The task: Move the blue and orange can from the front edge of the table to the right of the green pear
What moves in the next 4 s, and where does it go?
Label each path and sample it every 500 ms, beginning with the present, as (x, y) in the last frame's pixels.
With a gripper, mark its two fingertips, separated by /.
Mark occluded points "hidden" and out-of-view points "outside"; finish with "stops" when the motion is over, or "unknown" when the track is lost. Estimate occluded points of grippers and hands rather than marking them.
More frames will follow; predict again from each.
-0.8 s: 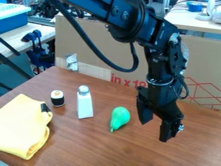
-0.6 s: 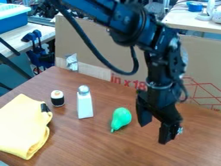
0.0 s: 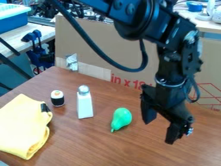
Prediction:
blue and orange can: hidden hidden hidden hidden hidden (185, 164) (180, 148) (180, 125) (180, 116)
black robot gripper: (147, 123)/(169, 143) (158, 132)/(186, 156) (155, 147)/(182, 160) (152, 163)/(179, 165) (156, 163)/(183, 165) (159, 153)/(185, 163) (157, 120)/(179, 141) (164, 96)/(182, 112) (164, 90)/(182, 105)

